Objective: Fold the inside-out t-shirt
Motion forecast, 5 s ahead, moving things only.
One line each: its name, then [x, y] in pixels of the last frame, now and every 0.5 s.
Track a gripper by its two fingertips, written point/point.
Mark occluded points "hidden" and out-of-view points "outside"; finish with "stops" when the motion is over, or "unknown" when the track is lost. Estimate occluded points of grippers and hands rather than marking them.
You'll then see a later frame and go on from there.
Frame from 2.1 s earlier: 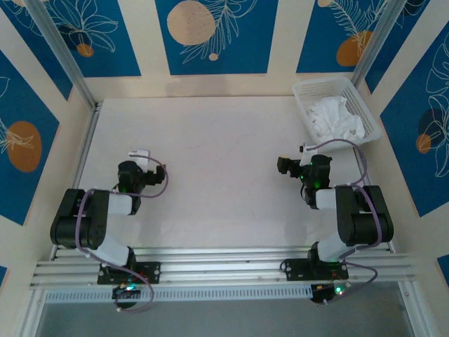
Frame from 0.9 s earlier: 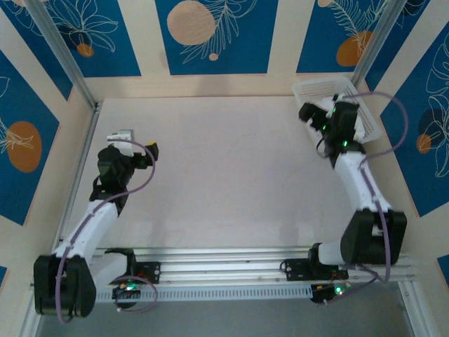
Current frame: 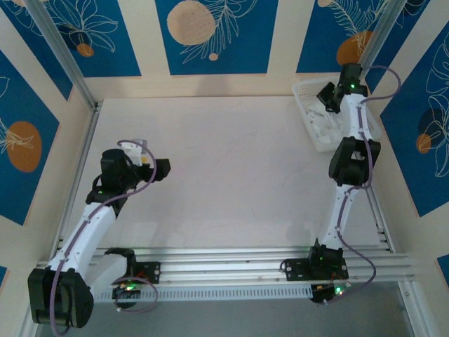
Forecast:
white t-shirt: [333, 121] [291, 99] [238, 156] [220, 199] [220, 199] [220, 199] [220, 199] [221, 199] [227, 191] [236, 187] [243, 190]
robot's left gripper: [148, 159]/[168, 161] [146, 148]/[163, 148] [149, 155]/[166, 154] [184, 213]/[197, 215] [183, 232]/[195, 233] [190, 232]/[192, 231] [181, 232]/[190, 231] [186, 234]/[195, 232] [203, 225]/[203, 225] [170, 119]/[170, 119] [184, 150]/[184, 150]
robot's right gripper: [322, 99]/[323, 99] [319, 5]/[320, 5] [267, 103]/[277, 111] [266, 183]/[277, 188] [261, 199]/[262, 199] [280, 173]/[281, 173] [254, 192]/[265, 195] [259, 189]/[259, 189] [272, 170]/[272, 170] [334, 88]/[335, 88] [316, 137]/[316, 138]

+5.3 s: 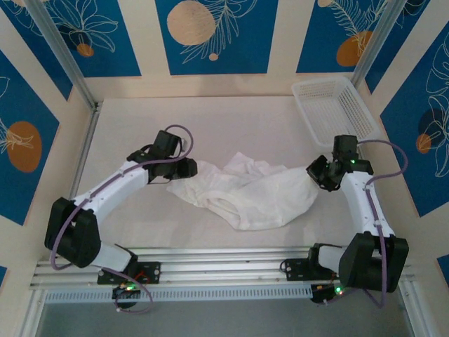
white t-shirt: [248, 192] [246, 192] [246, 192] [244, 178] [232, 130] [221, 163] [229, 175] [235, 181] [236, 182] [235, 181] [232, 178]
robot's left gripper: [186, 171]/[194, 170] [166, 187]/[172, 184] [176, 181]/[181, 177] [169, 161]/[169, 161] [65, 91]/[65, 91] [48, 79]/[48, 79] [127, 94]/[144, 86] [152, 103]/[172, 102] [204, 204]/[217, 226] [208, 203]/[220, 230] [225, 211]/[236, 236]
robot's right gripper: [311, 174]/[311, 174] [307, 168]/[308, 169] [306, 168]/[306, 168] [315, 160]/[316, 161] [393, 100]/[393, 101] [389, 95]/[390, 95] [298, 83]/[307, 97] [295, 118]/[309, 132] [289, 215]/[304, 230] [288, 219]/[294, 226] [284, 203]/[284, 204]

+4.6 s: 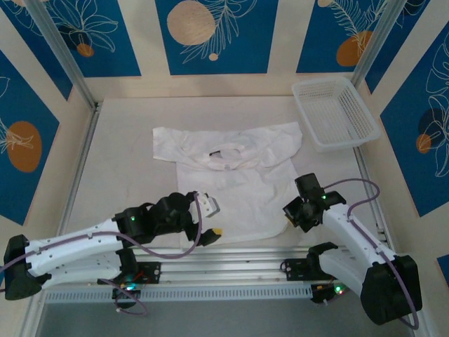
white t-shirt: [234, 180] [231, 177] [231, 176] [231, 176] [231, 176] [231, 175] [232, 172] [233, 169] [234, 167] [232, 163] [228, 159]
robot's left gripper: [208, 203]/[220, 229] [235, 213]/[246, 236] [256, 211]/[262, 223] [249, 215]/[254, 223] [245, 214]/[249, 222] [239, 203]/[239, 203] [238, 187]/[239, 187] [243, 166]/[243, 166] [251, 138]/[251, 138] [252, 140]/[252, 140] [277, 127]/[277, 127]
robot's right gripper: [290, 218]/[290, 219] [283, 199]/[284, 200] [285, 198]/[286, 198] [287, 197]/[287, 198] [287, 196]/[288, 196] [292, 199]/[293, 201] [260, 197]/[262, 198] [230, 193]/[230, 192] [222, 179]/[223, 179] [239, 152]/[239, 152] [221, 166]/[222, 166]

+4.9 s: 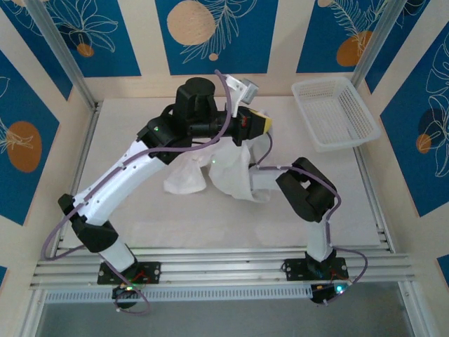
white t-shirt: [227, 159] [235, 158] [243, 158] [243, 158] [245, 168] [244, 195] [245, 191] [247, 187] [249, 180] [249, 181] [249, 185]
robot's left gripper: [271, 123]/[271, 123] [298, 161]/[298, 161] [294, 175]/[294, 175] [270, 152]/[270, 152] [194, 116]/[194, 116] [186, 164]/[189, 164] [171, 124]/[187, 125] [225, 171]/[234, 172] [180, 182]/[184, 181] [201, 163]/[211, 165] [238, 178]/[253, 182]
robot's right gripper: [220, 169]/[220, 168] [220, 158]/[221, 158] [213, 164]/[235, 160] [227, 164]/[227, 164] [220, 183]/[221, 183] [237, 167]/[238, 166] [240, 153]/[241, 153] [238, 148]/[239, 148] [283, 131]/[283, 131] [259, 149]/[260, 149] [254, 159]/[254, 159]

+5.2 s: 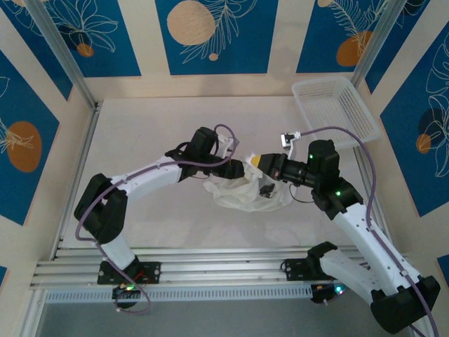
white t-shirt: [249, 185] [245, 180] [244, 183] [244, 184] [243, 189] [242, 187] [240, 184] [237, 184] [233, 189] [232, 193] [232, 194]
robot's left gripper: [239, 171]/[246, 172] [227, 145]/[227, 145] [224, 150]/[225, 150] [219, 151]/[219, 151] [198, 164]/[212, 165] [200, 174]/[213, 178] [227, 173]/[227, 173] [222, 158]/[222, 158] [224, 167]/[224, 167] [215, 166]/[216, 166] [192, 163]/[200, 169]
robot's right gripper: [253, 160]/[254, 160] [270, 200]/[277, 207] [230, 193]/[246, 184] [230, 174]/[230, 174] [233, 174]/[234, 174] [238, 174]/[238, 174] [249, 174]/[249, 175] [260, 193]/[269, 193] [226, 180]/[234, 172] [223, 189]/[223, 189] [235, 181]/[235, 181]

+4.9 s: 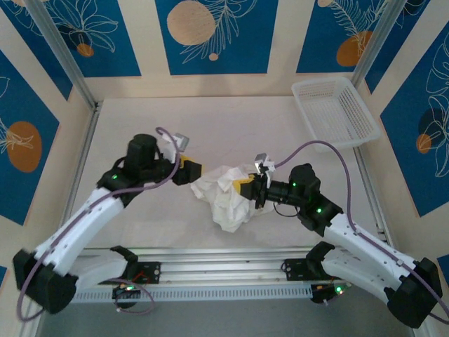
robot's left gripper: [195, 163]/[204, 168] [214, 180]/[220, 180] [225, 173]/[225, 173] [227, 167]/[227, 167] [227, 169]/[227, 169] [226, 169]/[226, 169] [226, 169]/[226, 169] [210, 161]/[210, 161] [210, 165]/[210, 165] stops
robot's right gripper: [234, 182]/[234, 182] [235, 179]/[236, 179] [240, 175]/[240, 174] [248, 189]/[255, 180] [229, 175]/[233, 172] [243, 181]/[247, 179] [229, 191]/[238, 183] [232, 184]/[232, 183] [227, 180]/[230, 178] [217, 173]/[221, 173] [217, 177]/[217, 177]

